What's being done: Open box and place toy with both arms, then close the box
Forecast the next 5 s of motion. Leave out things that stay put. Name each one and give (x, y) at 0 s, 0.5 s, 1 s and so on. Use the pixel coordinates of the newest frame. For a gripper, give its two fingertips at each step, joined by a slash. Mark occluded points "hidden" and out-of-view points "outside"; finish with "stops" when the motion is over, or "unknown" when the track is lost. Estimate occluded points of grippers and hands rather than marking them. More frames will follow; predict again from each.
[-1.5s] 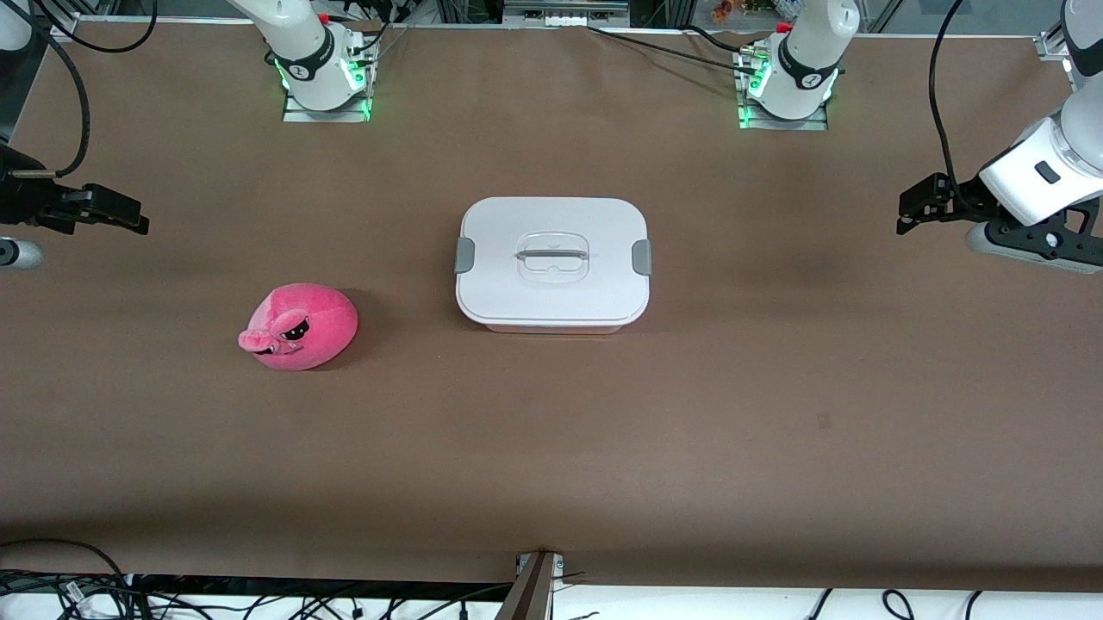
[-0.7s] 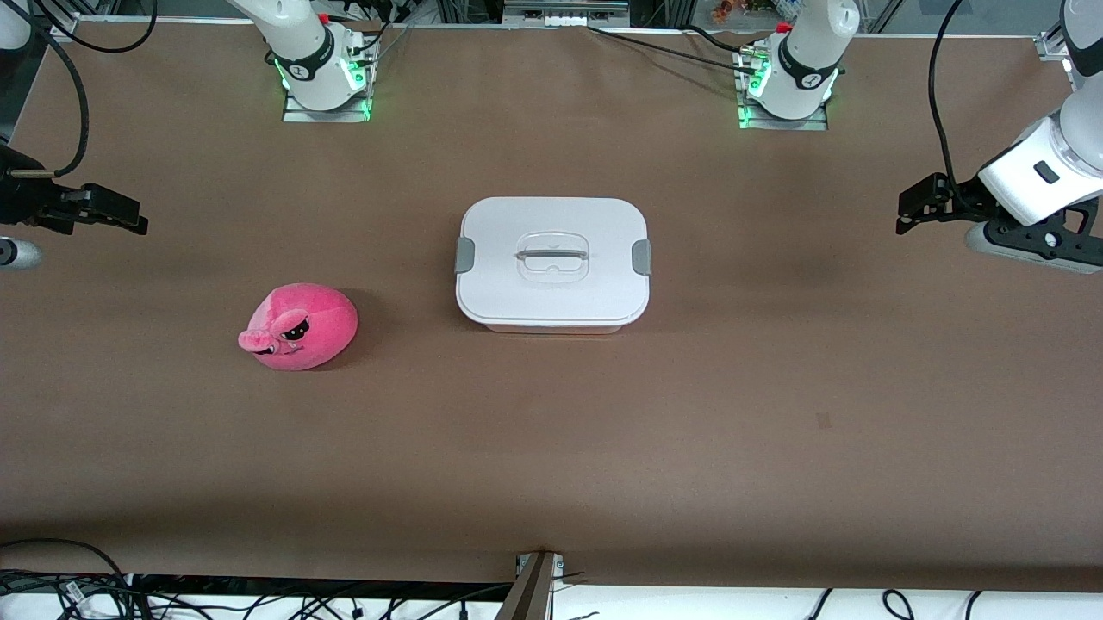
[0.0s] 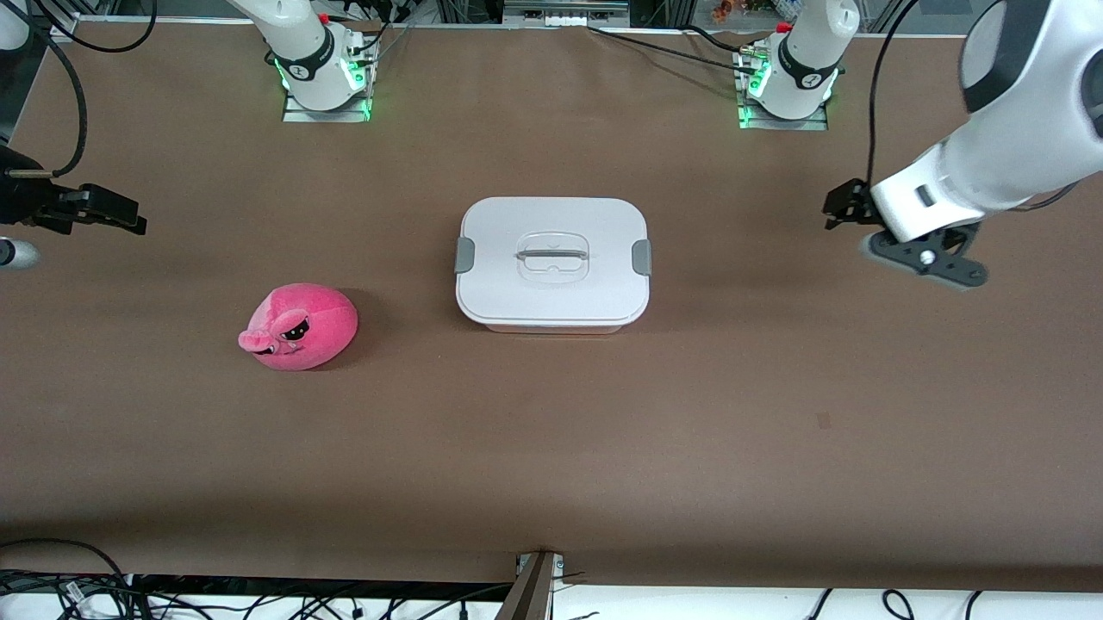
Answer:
white box lid with grey handle: (553, 260) (553, 260) (553, 260) (553, 260) (553, 260) (553, 260) (554, 259) (570, 243) (633, 209) (728, 230) (823, 251)
pink plush toy: (300, 327) (300, 327) (300, 327) (300, 327) (300, 327) (302, 328) (310, 334) (314, 335) (324, 317) (392, 284) (460, 251)
robot's left gripper: (834, 223)/(897, 244) (730, 214)/(781, 250) (622, 215)/(652, 265) (560, 219)/(574, 268) (557, 230)/(566, 277) (559, 248)/(562, 263) (560, 253)/(561, 257) (573, 228)/(574, 232) (634, 192)/(635, 196) (742, 211)/(743, 215) (839, 245)/(839, 249)
robot's right gripper: (73, 227)/(141, 228) (94, 243)/(159, 244) (133, 284)/(193, 277) (186, 307)/(238, 286) (233, 321)/(278, 296) (248, 326)/(291, 301) (274, 350)/(302, 333) (294, 348)/(299, 345) (300, 323)/(304, 320) (393, 276)/(396, 271) (465, 238)/(467, 233)

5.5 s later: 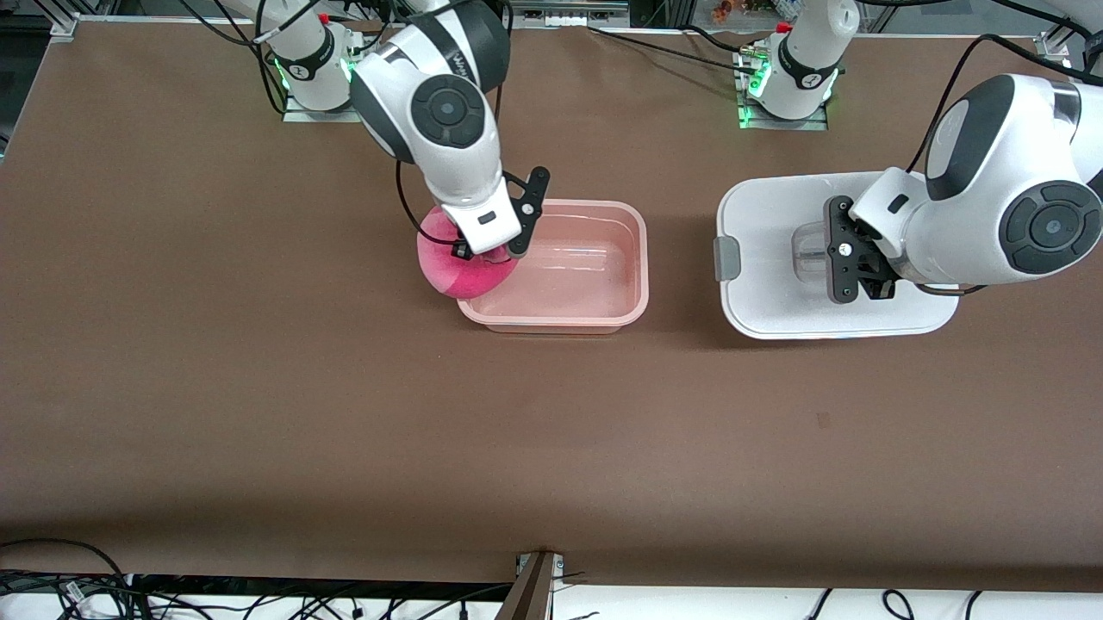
white box lid with grey handle: (838, 255) (838, 255) (838, 255) (799, 246) (706, 245) (605, 251) (580, 256) (559, 260) stops
pink plush toy: (467, 251) (481, 245) (540, 265) (555, 270) hidden hidden hidden hidden hidden hidden hidden
robot's left gripper: (852, 251)/(852, 256) (851, 251)/(851, 256) (851, 251)/(852, 256) (827, 246)/(827, 250) (702, 228)/(701, 233) (606, 240)/(606, 244) (575, 243)/(575, 247) (568, 249)/(568, 253) stops
robot's right gripper: (478, 240)/(480, 235) (495, 237)/(499, 227) (485, 260)/(513, 219) (397, 299)/(447, 262) (241, 327)/(299, 306) (148, 312)/(213, 300) (88, 265)/(159, 263) (55, 224)/(128, 227) (49, 219)/(121, 221) (55, 221)/(127, 221) (65, 223)/(136, 223)

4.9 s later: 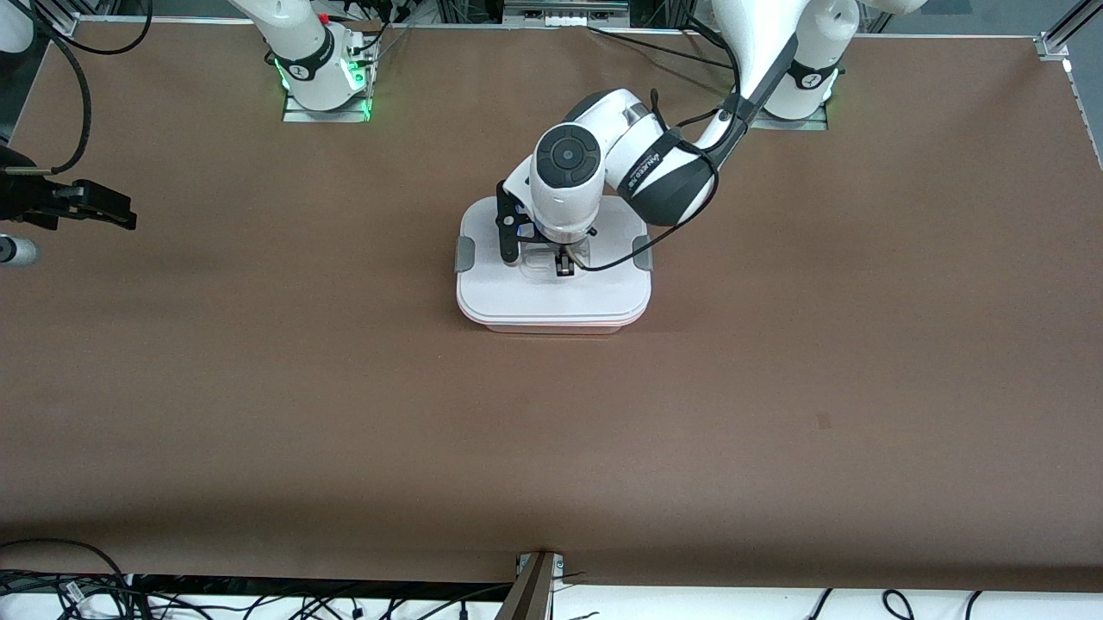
robot's left gripper: (562, 251)/(562, 254) (562, 252)/(562, 256) (563, 253)/(563, 257) (562, 253)/(562, 256) (562, 252)/(562, 256) (569, 247)/(571, 272) (626, 228)/(648, 279) (764, 257)/(812, 301) (842, 242)/(911, 259) (872, 202)/(943, 206) (868, 215)/(938, 219)

